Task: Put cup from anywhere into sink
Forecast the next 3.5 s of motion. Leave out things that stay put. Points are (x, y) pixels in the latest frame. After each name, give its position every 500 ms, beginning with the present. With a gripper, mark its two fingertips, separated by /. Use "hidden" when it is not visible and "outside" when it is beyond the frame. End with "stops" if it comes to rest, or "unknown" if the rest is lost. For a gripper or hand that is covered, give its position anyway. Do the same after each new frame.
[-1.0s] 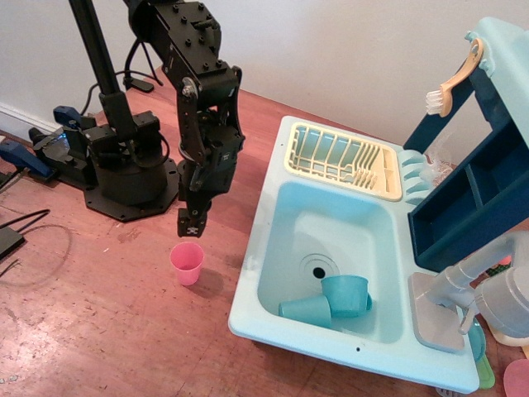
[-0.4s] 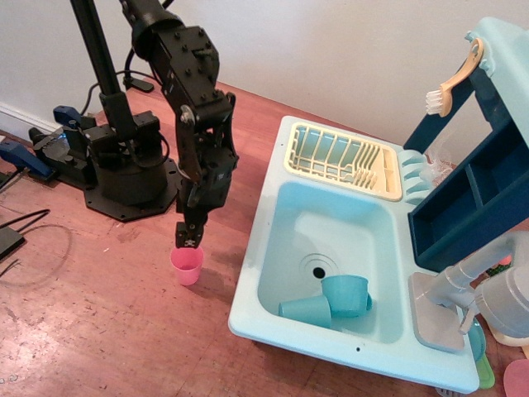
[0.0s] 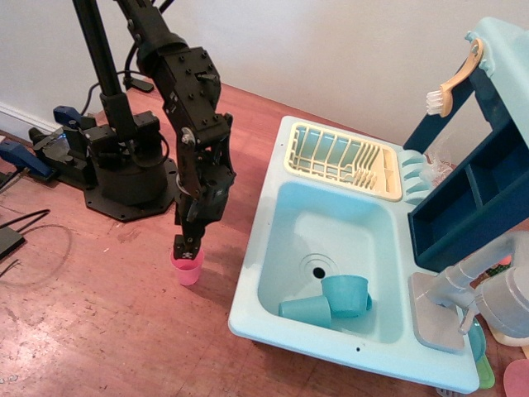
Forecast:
pink plastic cup: (187, 263) (186, 265) (186, 265) (190, 258) (187, 218) (270, 196) (340, 240) (317, 254)
black robot gripper: (185, 256)/(190, 229) (184, 262)/(189, 237) (184, 257)/(186, 251) (188, 250)/(190, 244) (185, 208)/(187, 202) (267, 185)/(267, 179) (334, 223)/(331, 216) (312, 239)/(311, 232)

